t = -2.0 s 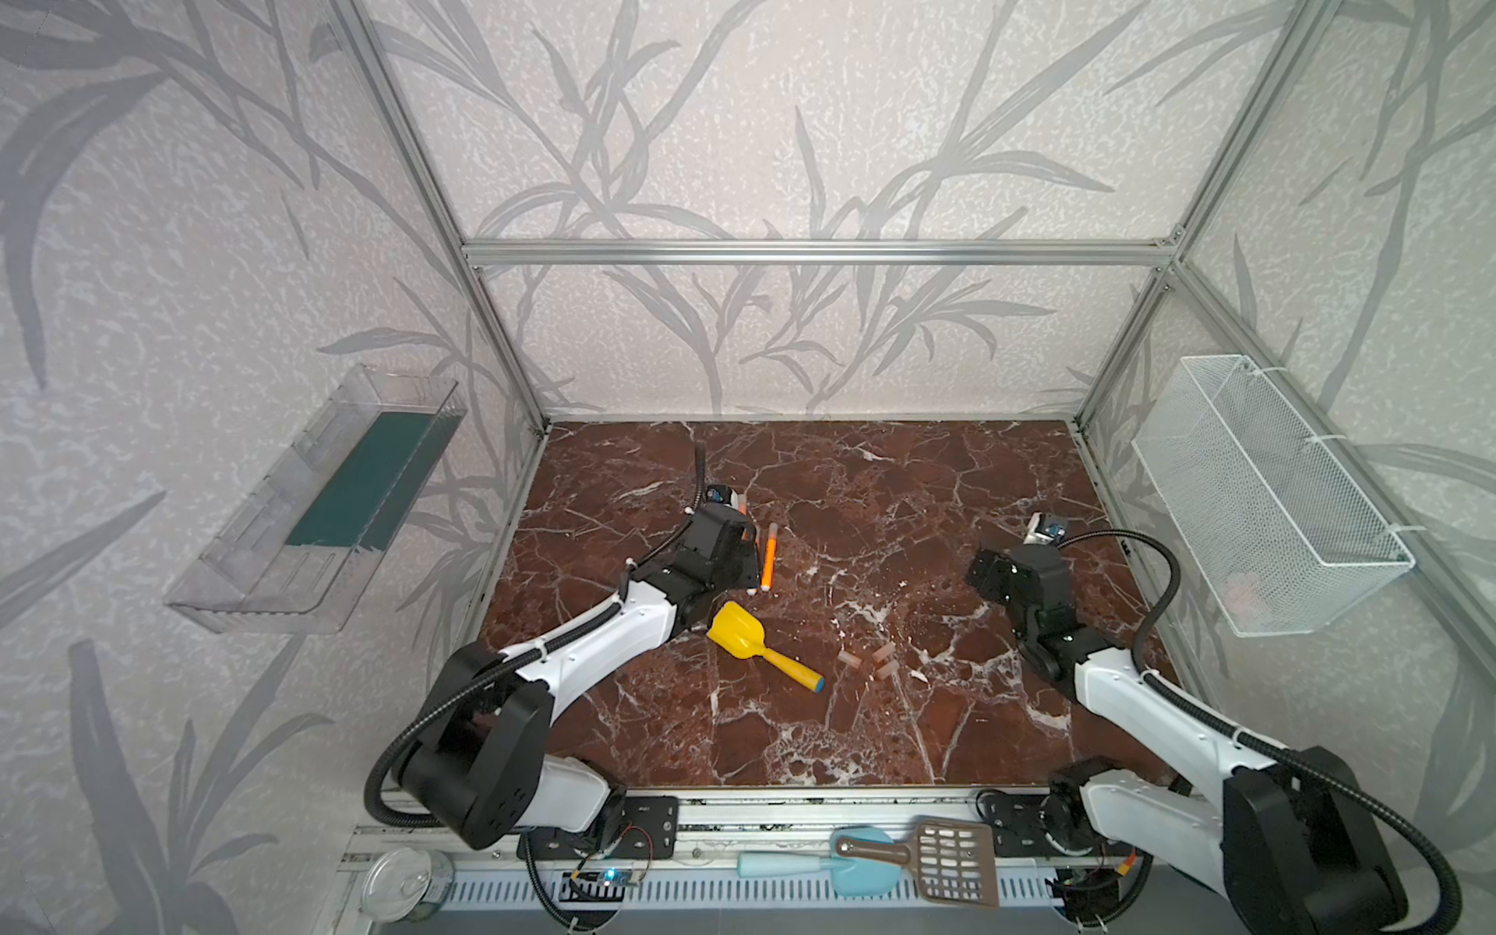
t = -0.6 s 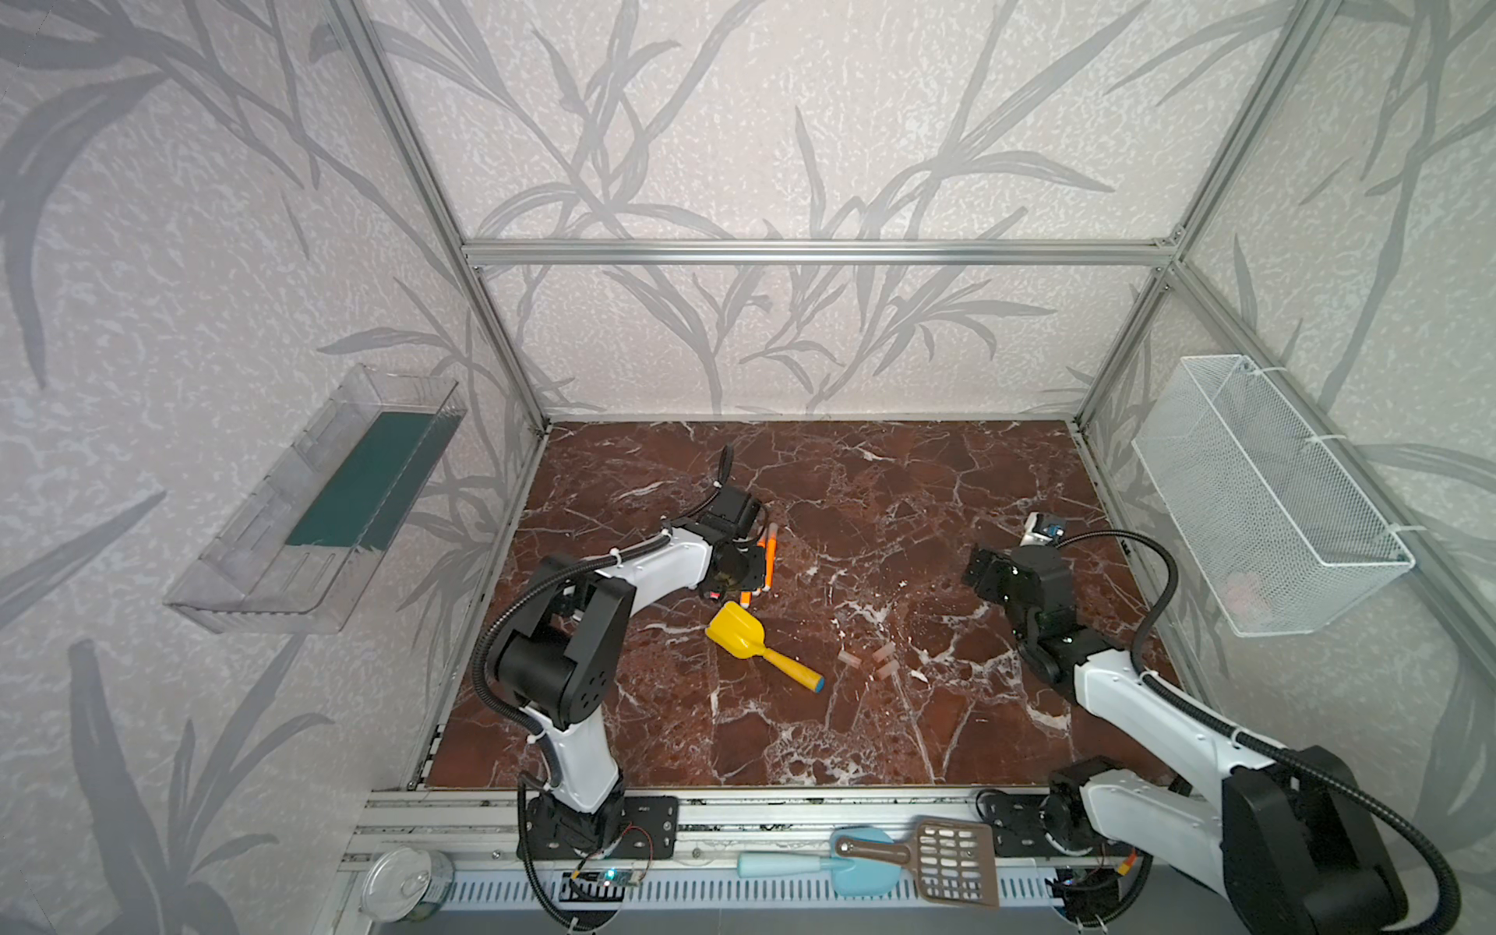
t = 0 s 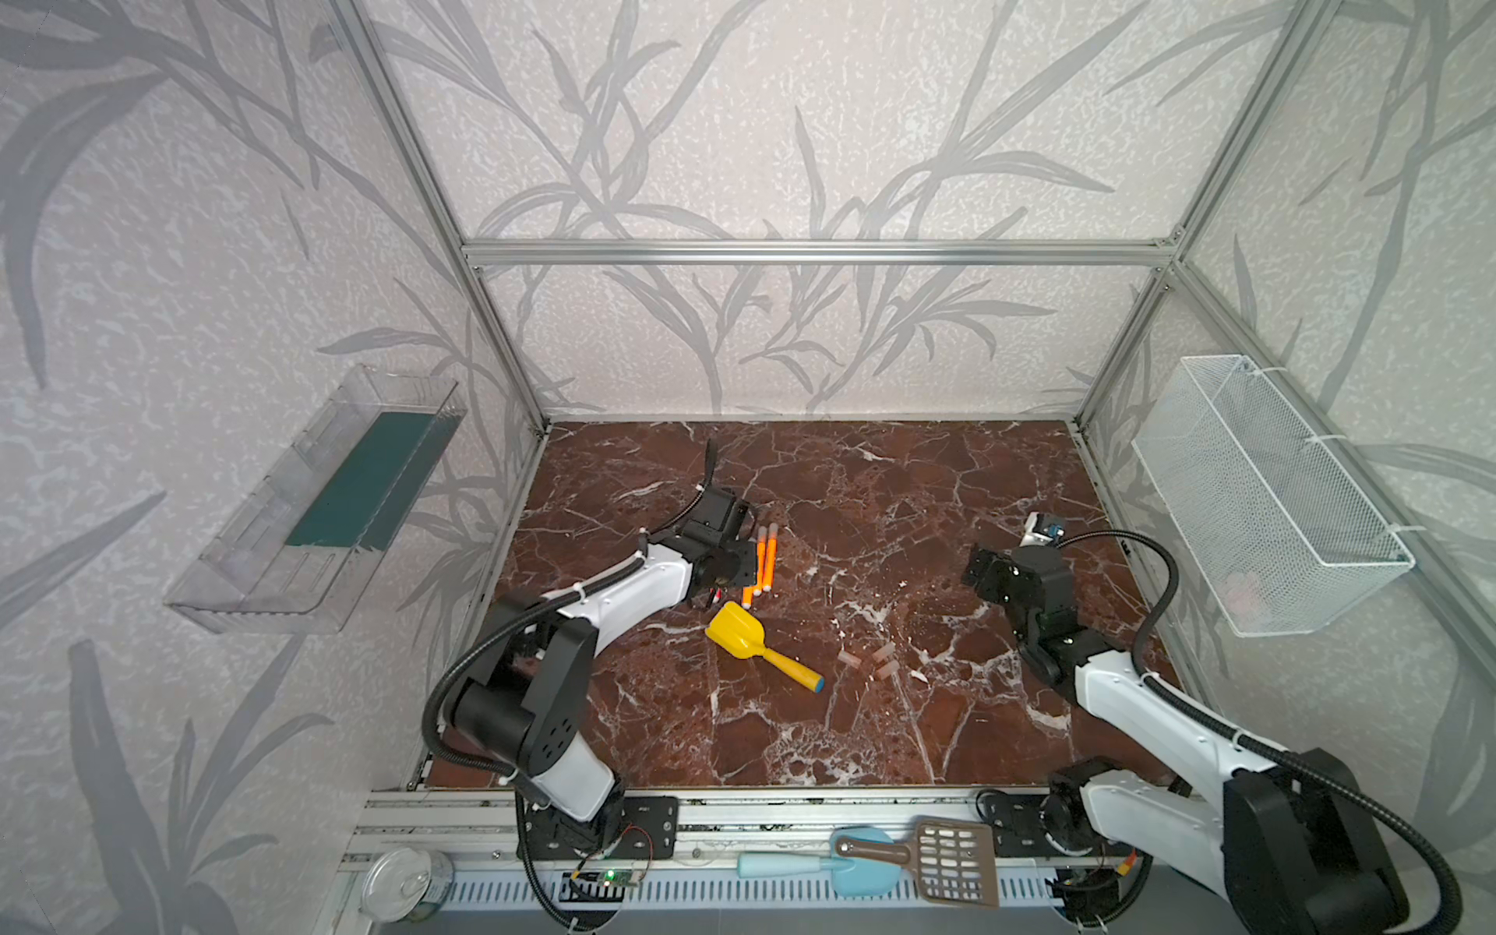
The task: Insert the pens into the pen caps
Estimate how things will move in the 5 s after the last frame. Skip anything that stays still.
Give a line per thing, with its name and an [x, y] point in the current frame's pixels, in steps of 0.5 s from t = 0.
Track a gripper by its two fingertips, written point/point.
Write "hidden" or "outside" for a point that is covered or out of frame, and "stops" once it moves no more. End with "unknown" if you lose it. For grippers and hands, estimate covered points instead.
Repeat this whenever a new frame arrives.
pink highlighter pen: hidden [722, 570] [722, 570] [722, 570] [725, 568] [725, 566] [751, 556] [778, 547] [787, 547] [803, 558] [812, 567]
robot's left gripper: [730, 566]/[747, 566] [701, 566]/[718, 563] [712, 570]/[728, 568] [710, 579]/[727, 577] [717, 579]/[723, 578] [719, 576]/[724, 576] [716, 554]/[721, 554] [778, 560]/[782, 562] [787, 560]/[791, 562] [802, 571]/[806, 573] [811, 580]/[815, 583]
robot's right gripper: [976, 545]/[1030, 564] [976, 546]/[1030, 565] [976, 545]/[1030, 564] [976, 545]/[1030, 564] [976, 545]/[1030, 564] [973, 533]/[1024, 551] [872, 475]/[920, 472] [809, 541]/[846, 532] [790, 551]/[825, 541] stops

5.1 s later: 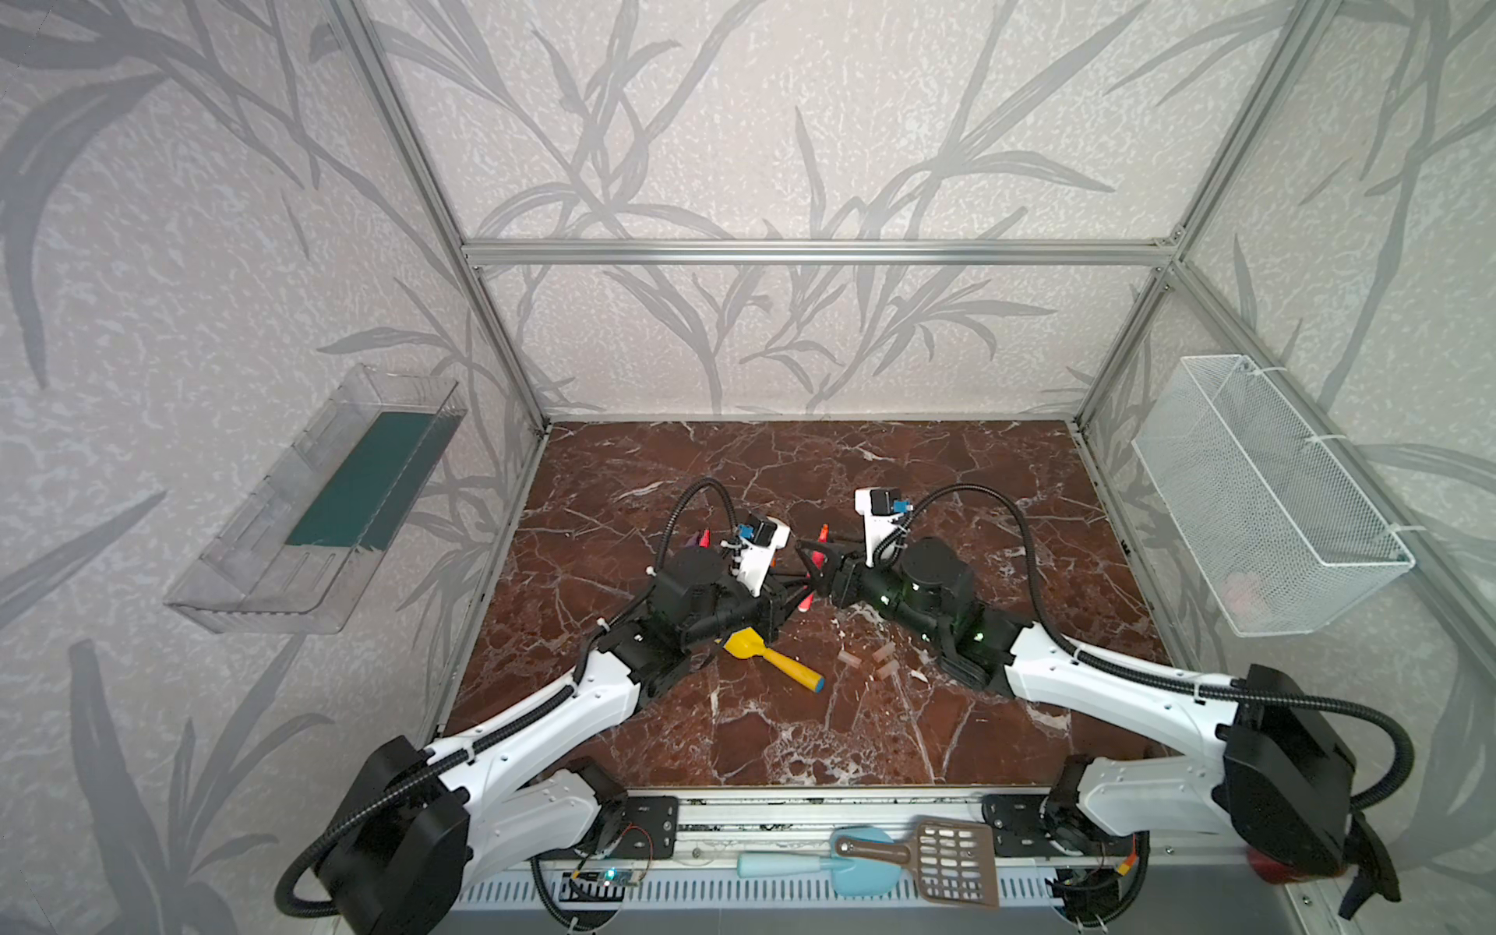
pink highlighter pen: [813, 568] [816, 568] [813, 568] [811, 566] [798, 559] [739, 528] stops
robot's left gripper: [811, 581]/[815, 584] [814, 582]/[818, 586] [810, 580]/[823, 591] [814, 584]/[822, 591] [805, 574]/[811, 578] [745, 544]/[752, 545] stops
robot's right gripper: [797, 543]/[822, 536] [807, 539]/[815, 537] [805, 543]/[812, 542] [806, 544]/[812, 543] [805, 548]/[831, 544] [870, 613]/[902, 611] [886, 666]/[918, 665] [873, 666]/[904, 665] [869, 665]/[903, 663] [853, 665]/[882, 660] [835, 669]/[862, 663]

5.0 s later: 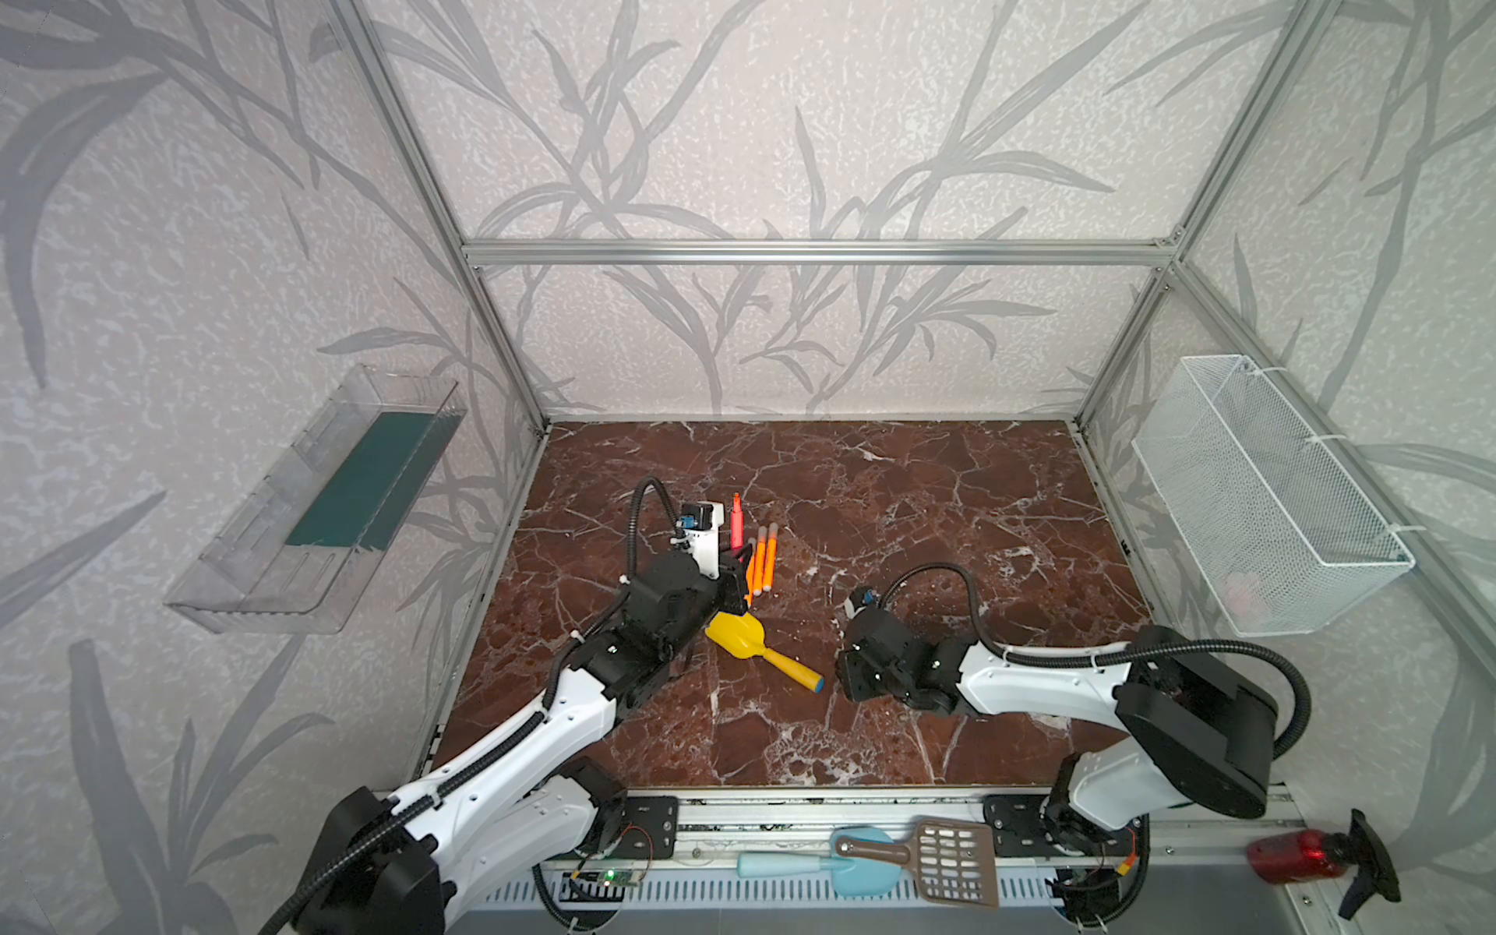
pink highlighter pen: [736, 531] [739, 531] [739, 531] [739, 531] [739, 531] [739, 531] [740, 531] [746, 531] [795, 556] stops
translucent pink pen cap: hidden hidden hidden hidden hidden hidden hidden hidden [902, 577] [846, 493] [804, 505]
robot's left gripper: [743, 547]/[750, 548] [743, 547]/[750, 548] [743, 547]/[750, 548] [744, 547]/[751, 549] [744, 547]/[751, 549] [744, 547]/[751, 549] [744, 547]/[751, 549] [752, 549]/[759, 551] [803, 571]/[808, 574] [813, 577]/[817, 581] [815, 577]/[819, 581]
robot's right gripper: [835, 669]/[861, 663] [846, 672]/[882, 663] [845, 680]/[874, 671] [849, 676]/[874, 669] [843, 671]/[862, 665] [846, 671]/[864, 666] [850, 671]/[860, 668] [876, 660]/[885, 659] [900, 568]/[909, 568] [844, 482]/[852, 480] [798, 492]/[806, 489]

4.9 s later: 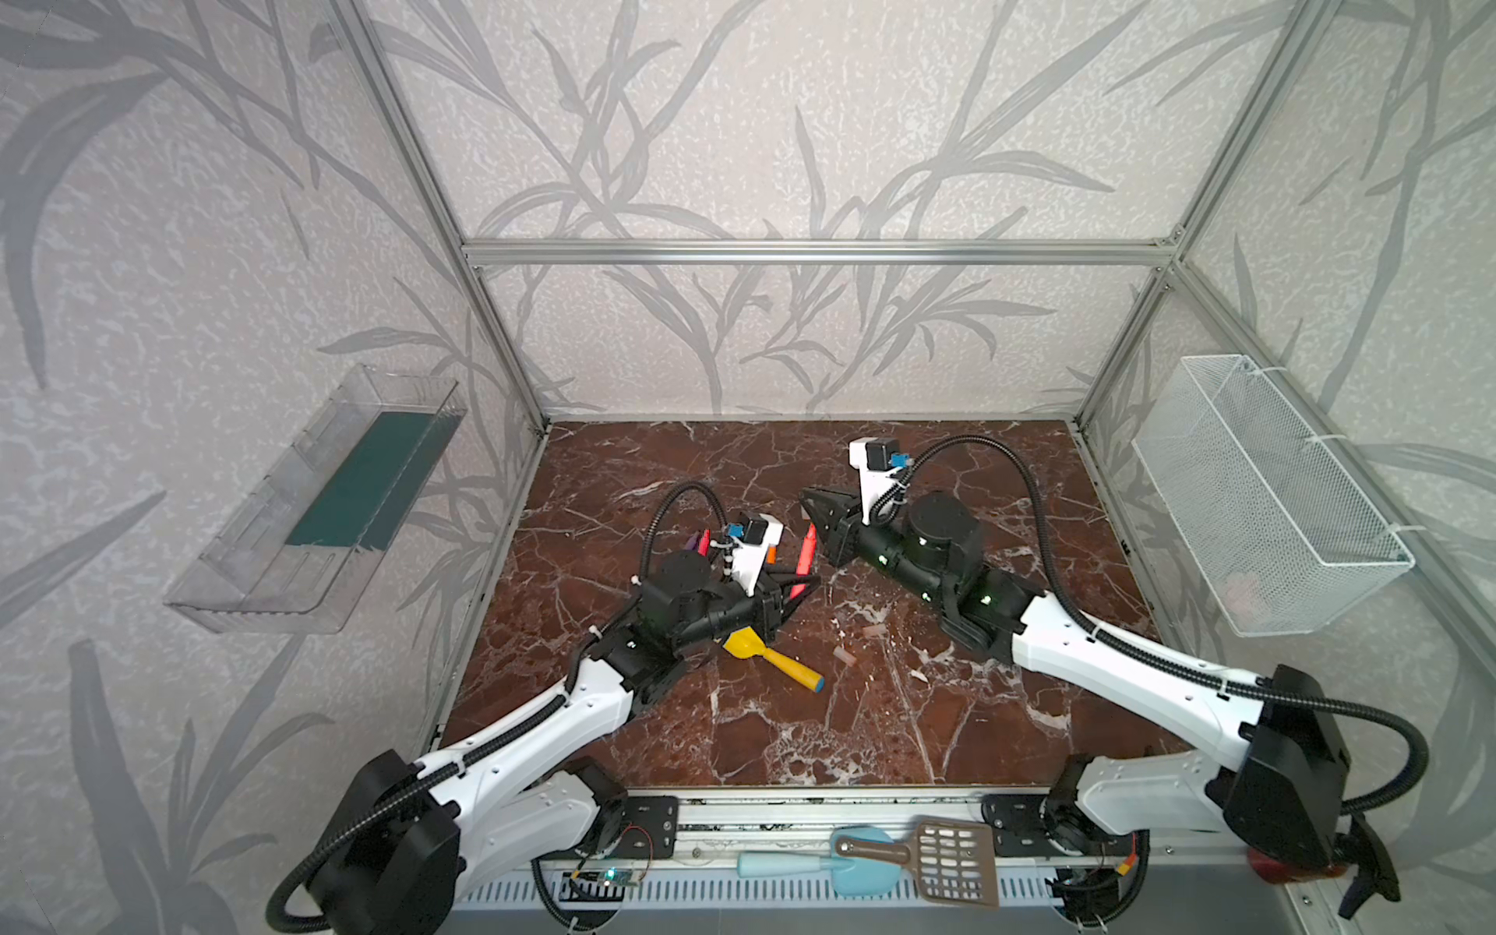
robot's right gripper: [798, 494]/[806, 490] [800, 495]/[808, 492] [806, 496]/[814, 493] [816, 499]/[824, 496] [817, 505]/[825, 502] [819, 496]/[827, 493] [819, 493]/[826, 491] [815, 488]/[822, 485] [813, 489]/[821, 486] [811, 501]/[817, 499] [822, 537]/[828, 535]

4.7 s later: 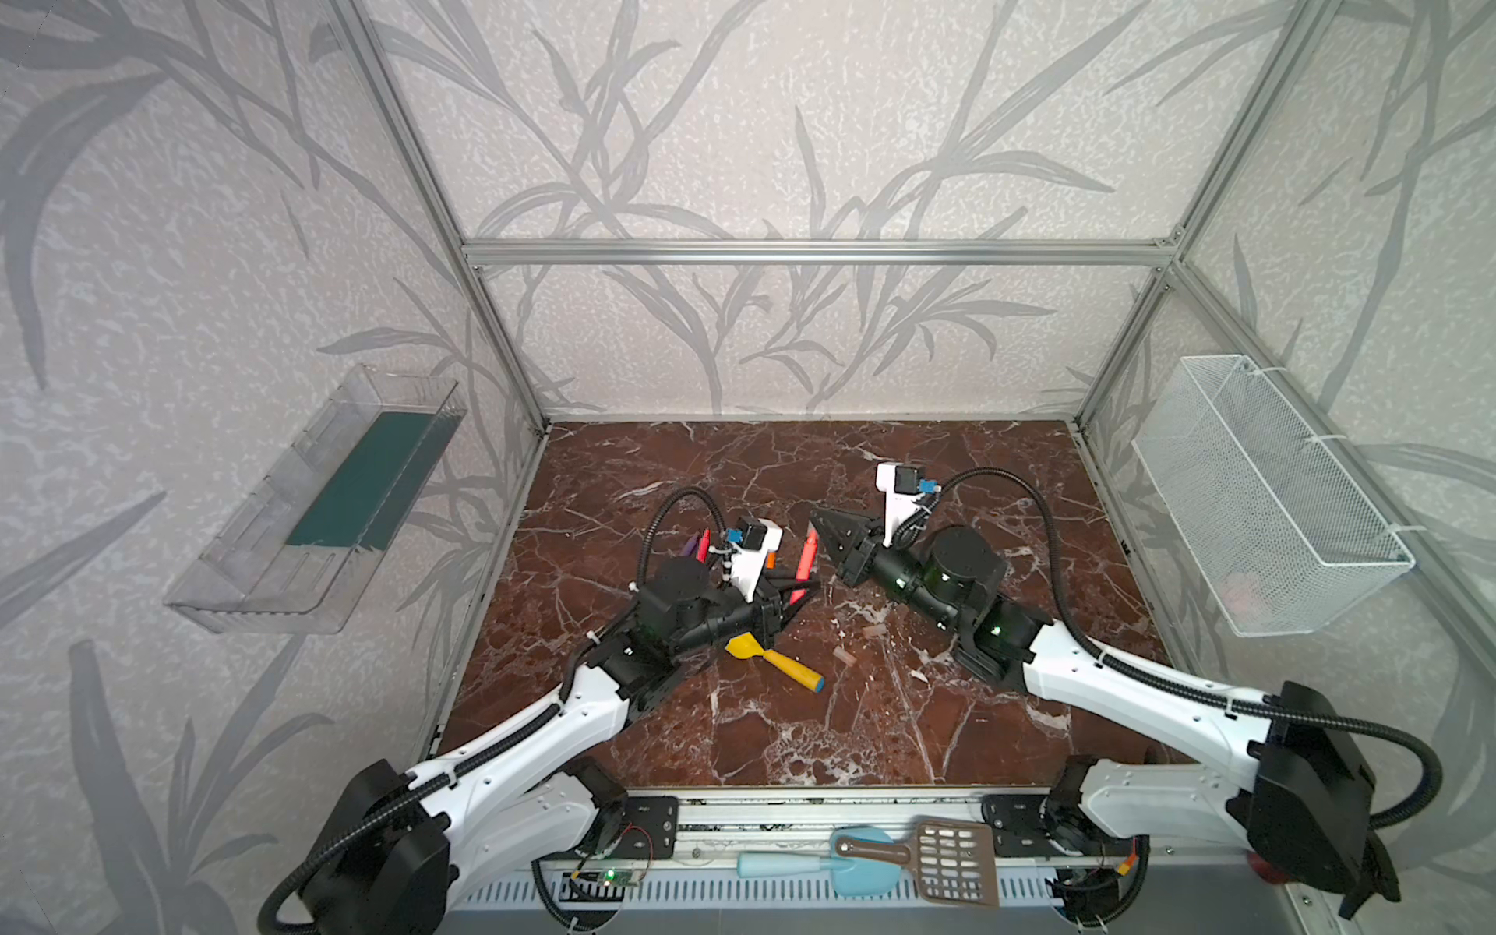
robot's left gripper: [811, 578]/[816, 582] [815, 591]/[819, 595] [809, 573]/[813, 578] [808, 572]/[813, 577] [808, 574]/[813, 578] [809, 577]/[814, 581] [814, 583]/[819, 587] [789, 585]/[795, 589] [770, 569]/[776, 572] [779, 584]/[785, 585] [799, 594]/[805, 596]
robot's right gripper: [811, 513]/[817, 510] [825, 546]/[833, 542] [832, 554]/[854, 547] [790, 507]/[816, 500] [778, 506]/[802, 500] [793, 513]/[799, 511] [815, 528]/[819, 526] [796, 537]/[802, 537] [853, 556]/[884, 554] [971, 557]/[1015, 571] [987, 568]/[1034, 585]

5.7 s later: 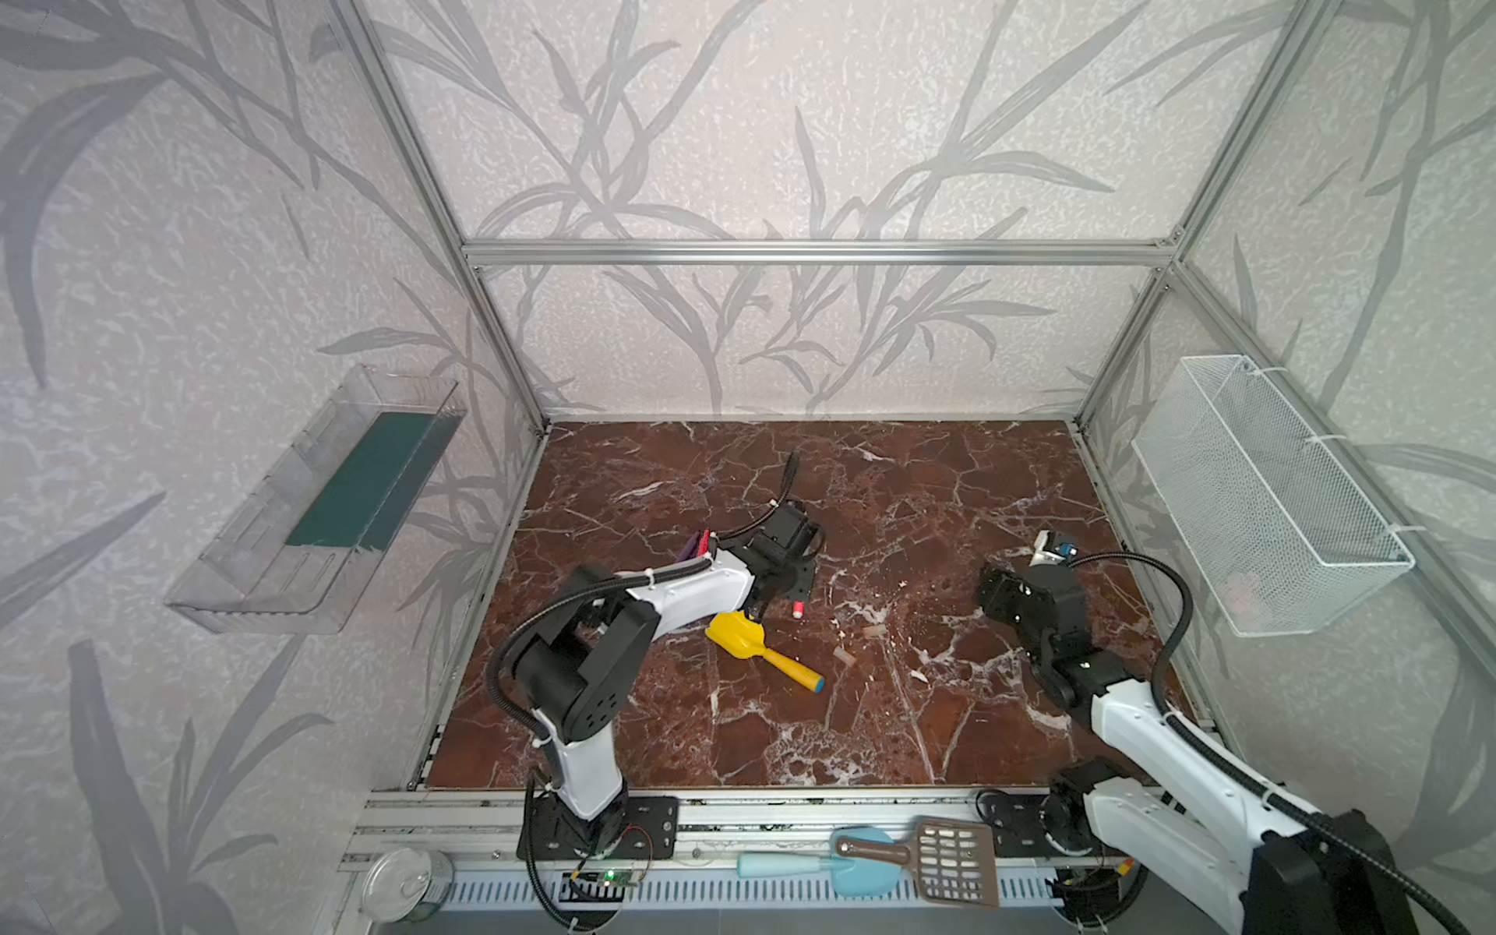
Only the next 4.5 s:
pink highlighter pen: [697, 559] [697, 559] [697, 559] [697, 559] hidden hidden [727, 545] [806, 593] [842, 626] [856, 625]
robot's left gripper: [782, 572]/[803, 576] [663, 556]/[692, 552] [661, 579]/[685, 573] [683, 561]/[704, 557] [690, 575]/[707, 571] [698, 572]/[703, 571] [712, 558]/[717, 558] [801, 624]/[806, 626] [836, 646]/[841, 648] [849, 644]/[853, 647]
robot's right gripper: [985, 565]/[1031, 582] [983, 565]/[1030, 581] [981, 565]/[1028, 581] [981, 566]/[1027, 581] [981, 566]/[1027, 581] [981, 566]/[1027, 581] [981, 566]/[1028, 581] [903, 583]/[942, 587] [858, 597]/[886, 600] [846, 609]/[864, 612]

